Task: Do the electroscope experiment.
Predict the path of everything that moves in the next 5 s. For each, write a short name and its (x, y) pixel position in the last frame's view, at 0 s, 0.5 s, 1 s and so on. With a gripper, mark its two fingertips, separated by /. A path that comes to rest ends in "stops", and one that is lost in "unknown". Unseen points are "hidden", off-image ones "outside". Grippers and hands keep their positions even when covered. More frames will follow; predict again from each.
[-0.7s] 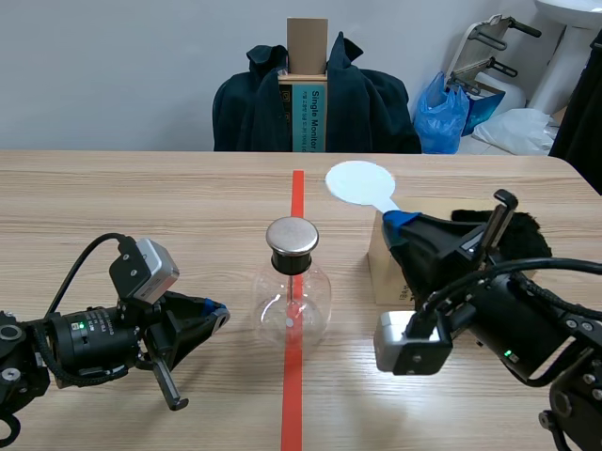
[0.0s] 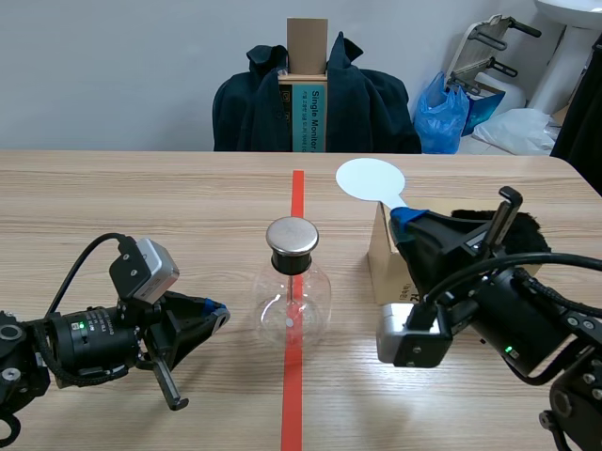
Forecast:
white round paddle with red-taped handle: (378, 188) (359, 199) (340, 211) (346, 212) (429, 184) (435, 210) (435, 225) (435, 229) (426, 237) stops
robot's left gripper: (222, 310)/(222, 310) (222, 310)/(222, 310) (222, 310)/(222, 310) (222, 310)/(222, 310) (222, 310)/(222, 310) (204, 300)/(204, 300) (143, 311)/(143, 311) (93, 266)/(142, 369) (91, 266)/(146, 372) stops
robot's right gripper: (393, 223)/(393, 222) (353, 256)/(354, 255) (341, 273)/(341, 272) (369, 242)/(370, 241) (453, 214)/(454, 213) (433, 236)/(433, 235) (428, 250)/(428, 249) (432, 255)/(437, 247) (424, 327)/(466, 258) (504, 364)/(593, 306) (437, 203)/(532, 133)

